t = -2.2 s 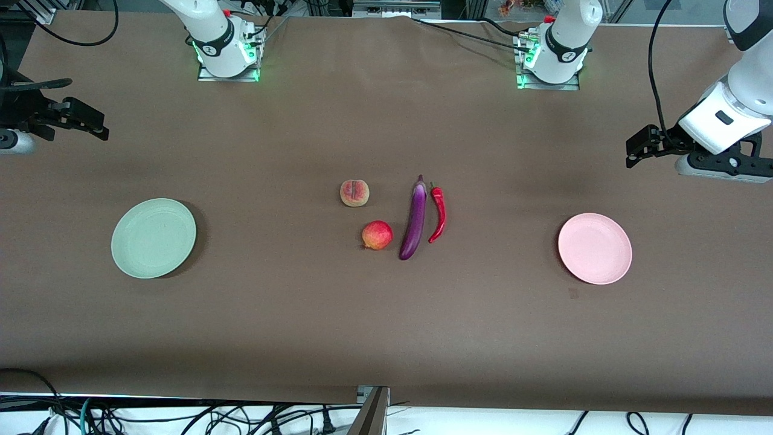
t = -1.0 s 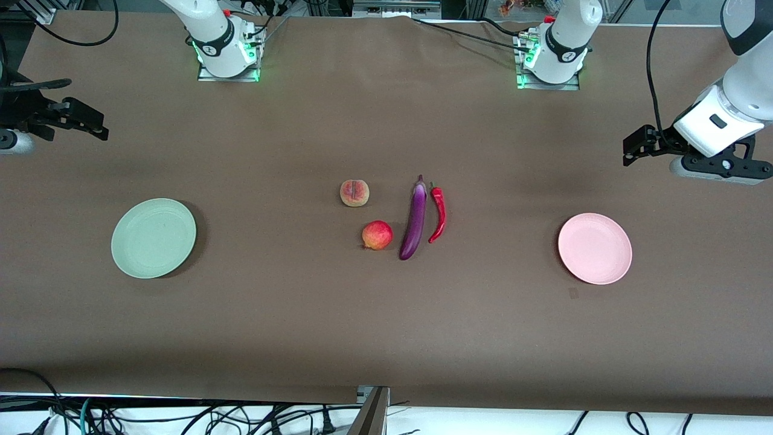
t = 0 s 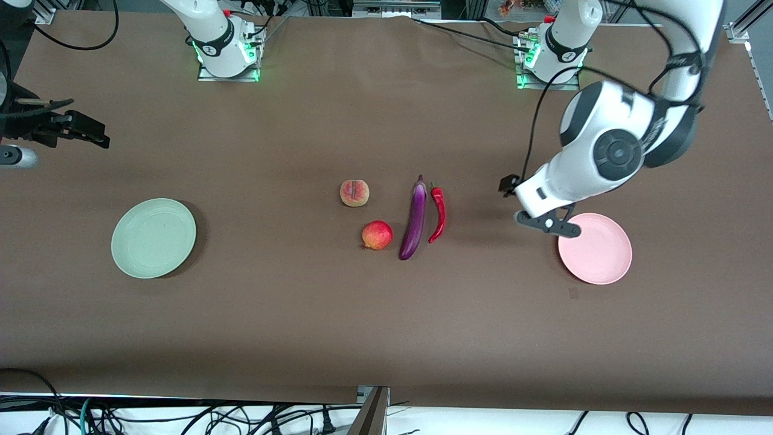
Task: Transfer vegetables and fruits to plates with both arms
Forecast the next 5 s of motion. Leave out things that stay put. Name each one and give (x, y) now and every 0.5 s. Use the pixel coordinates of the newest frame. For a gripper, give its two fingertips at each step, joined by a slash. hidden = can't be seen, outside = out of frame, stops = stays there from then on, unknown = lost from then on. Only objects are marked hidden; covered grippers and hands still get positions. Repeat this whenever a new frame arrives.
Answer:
peach: (354, 192) (354, 192) (354, 192) hidden hidden hidden hidden hidden hidden (248, 203) (162, 214)
red chili pepper: (438, 214) (438, 214) (438, 214) hidden hidden hidden hidden hidden (605, 255) stops
robot's left gripper: (506, 193)/(542, 202) (440, 205)/(474, 208) (439, 213)/(465, 216) (436, 215)/(462, 218) (442, 216)/(450, 217) (466, 212)/(471, 212) (527, 223)/(532, 224) (601, 251)/(605, 256) (596, 252)/(607, 267) (549, 234)/(573, 260) (453, 214)/(484, 226)
robot's right gripper: (57, 143)/(105, 144) (91, 162)/(133, 162) (178, 186)/(215, 187) (275, 188)/(310, 193) (321, 187)/(353, 193) (338, 188)/(369, 193) (337, 191)/(368, 194) (340, 194)/(367, 196) (330, 199)/(357, 200) (220, 210)/(251, 208) (139, 217)/(169, 215)

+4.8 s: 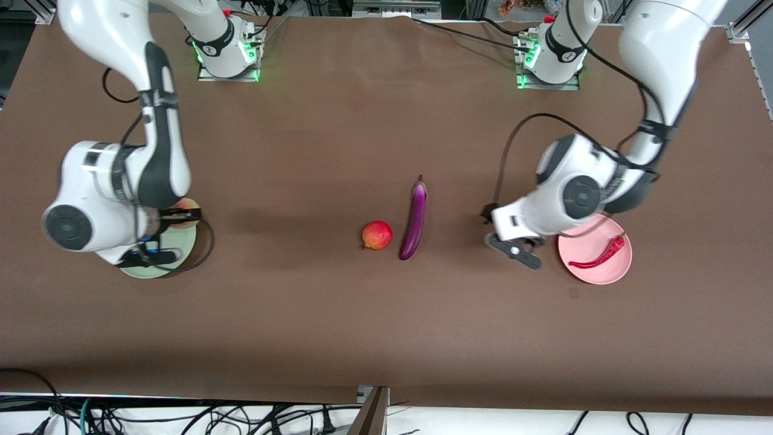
peach: (184, 213) (140, 219) (131, 231) (137, 237) hidden hidden hidden (137, 237) (137, 237) (137, 237) hidden
red pomegranate: (377, 234) (377, 234) (377, 234) (377, 234) (377, 234) (377, 234) (377, 234) (377, 234) (377, 234) (377, 234) (309, 233)
purple eggplant: (414, 219) (414, 219) (419, 221) (447, 223) (501, 213) hidden hidden (594, 227) stops
robot's left gripper: (490, 222)/(519, 240) (416, 212)/(446, 218) (411, 214)/(433, 218) (436, 222)/(448, 224) (500, 202)/(513, 202) (578, 214)/(591, 219) (600, 224)/(612, 231) (589, 220)/(619, 238) (619, 221)/(659, 241) (656, 200)/(707, 206) (646, 179)/(694, 178)
robot's right gripper: (164, 216)/(195, 214) (117, 220)/(146, 220) (111, 233)/(140, 233) (120, 238)/(150, 237) (134, 237)/(168, 233) (227, 228)/(261, 234) (314, 228)/(343, 244) (356, 231)/(382, 249) (360, 231)/(385, 247) (365, 230)/(386, 243) (320, 230)/(345, 239)

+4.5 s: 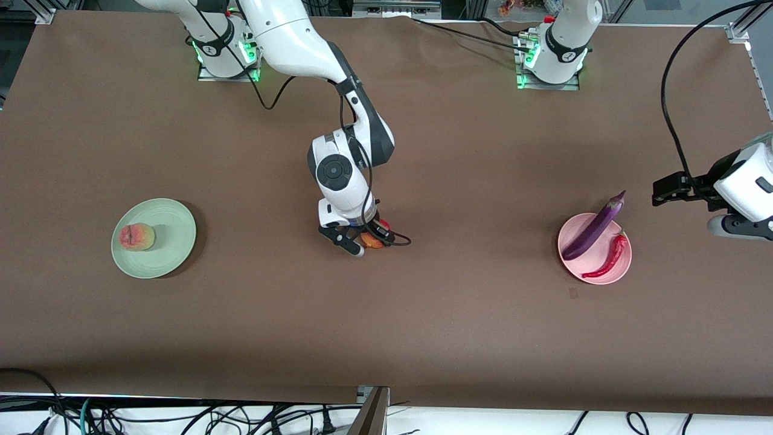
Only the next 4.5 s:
red pomegranate: (377, 234) (307, 233) (237, 232) (167, 231) stops
robot's left gripper: (655, 200)/(706, 205) (646, 178)/(694, 177) (637, 169)/(685, 171) (636, 165)/(684, 168) (634, 166)/(681, 169) stops
robot's right gripper: (365, 230)/(386, 243) (316, 229)/(341, 239) (192, 225)/(221, 225) (148, 230)/(176, 228) (149, 235)/(181, 232) (144, 234)/(179, 229) (122, 216)/(161, 215) (77, 156)/(121, 152) (38, 132)/(87, 129) (41, 127)/(89, 127)

